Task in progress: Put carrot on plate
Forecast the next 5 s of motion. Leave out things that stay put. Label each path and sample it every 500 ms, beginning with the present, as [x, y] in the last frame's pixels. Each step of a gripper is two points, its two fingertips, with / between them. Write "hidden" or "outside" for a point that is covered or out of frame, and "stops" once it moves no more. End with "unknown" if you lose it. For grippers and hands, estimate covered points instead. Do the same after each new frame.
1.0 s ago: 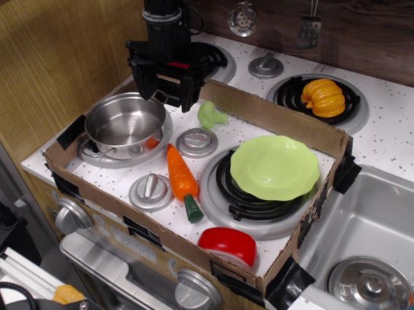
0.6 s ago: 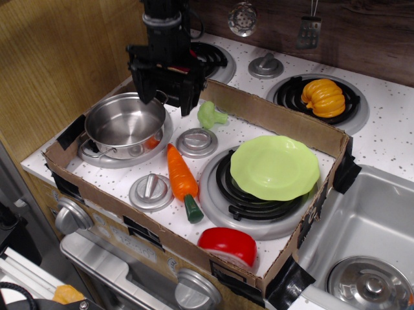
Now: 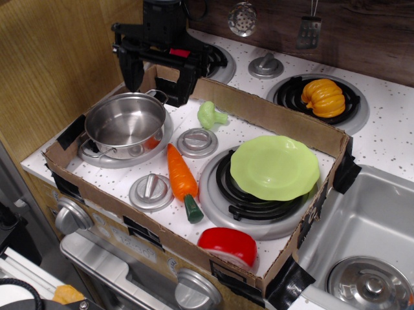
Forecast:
orange toy carrot: [184, 183] [184, 183] [184, 183] [184, 183] [184, 183] [186, 187] [189, 195] [215, 164] [250, 142] [272, 162] [269, 176]
black robot gripper: [133, 91]/[182, 103] [140, 138]/[195, 136] [162, 163]/[215, 155] [160, 169]/[211, 160] [159, 174]/[206, 164] [162, 181]/[201, 174] [170, 187]/[199, 183] [197, 156]/[227, 154] [234, 135]/[263, 133] [252, 155]/[285, 151] [241, 163]/[288, 158]

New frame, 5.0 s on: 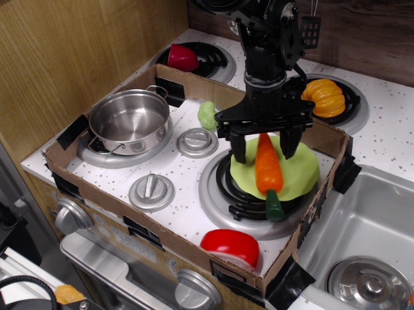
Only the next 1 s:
orange toy carrot: [269, 176] [255, 174] [260, 174]
black robot gripper: [241, 163]/[288, 158] [231, 147]/[283, 144] [224, 108]/[279, 108]

